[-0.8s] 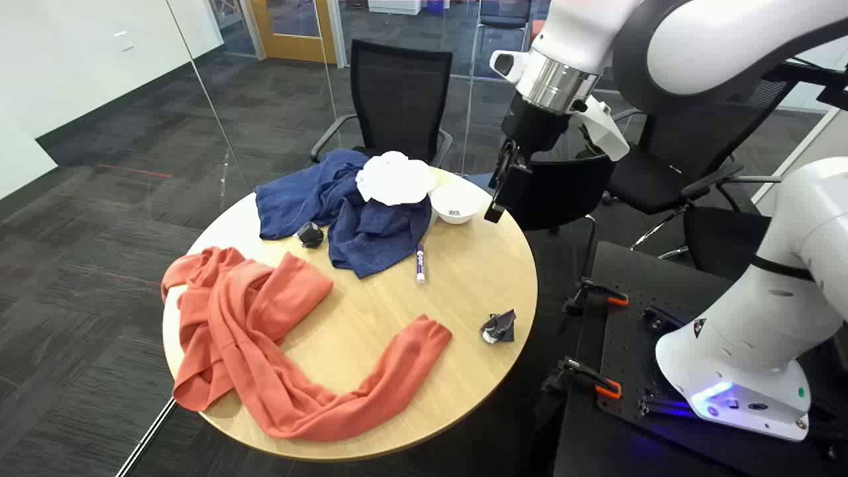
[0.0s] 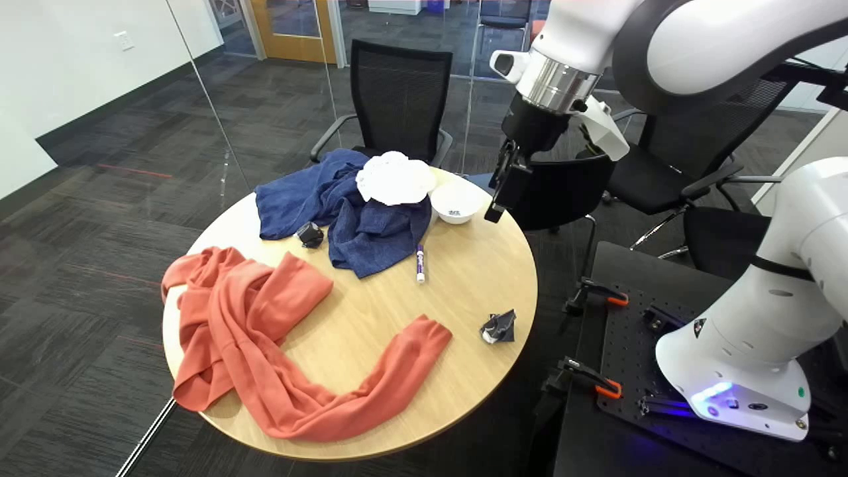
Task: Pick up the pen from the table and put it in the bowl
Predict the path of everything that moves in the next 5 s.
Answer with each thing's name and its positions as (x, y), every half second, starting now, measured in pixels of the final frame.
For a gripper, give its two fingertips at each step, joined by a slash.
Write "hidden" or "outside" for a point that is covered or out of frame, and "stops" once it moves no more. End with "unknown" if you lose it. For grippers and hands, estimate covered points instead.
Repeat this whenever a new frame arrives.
purple and white marker pen: (420, 265) (420, 265) (420, 265) (420, 265) (420, 265) (420, 265) (420, 265) (421, 265) (429, 264) (432, 259) (443, 220)
gripper: (492, 188)/(489, 218) (492, 188)/(489, 218) (477, 195)/(459, 217) (446, 206)/(414, 218) (440, 219)/(406, 225) (438, 235)/(405, 241) (439, 247)/(407, 253) (437, 252)/(416, 256) (431, 253)/(425, 254) (432, 247)/(426, 248) (441, 212)/(435, 212)

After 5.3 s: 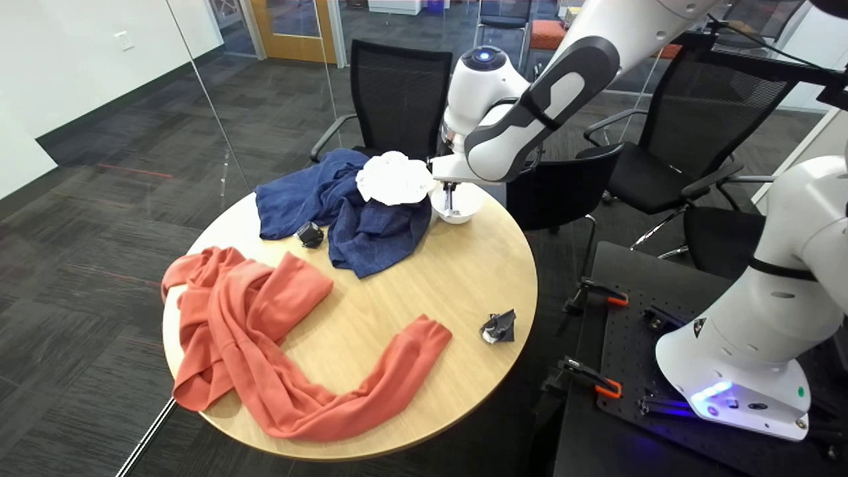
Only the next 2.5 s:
purple and white marker pen: (449, 199) (458, 178) (457, 178) (458, 187) (455, 197) (457, 203)
gripper: (451, 188)/(445, 187) (464, 164)/(457, 163) (465, 164)/(459, 162) (467, 170)/(462, 168) (465, 180)/(459, 178) (468, 183)/(447, 175)

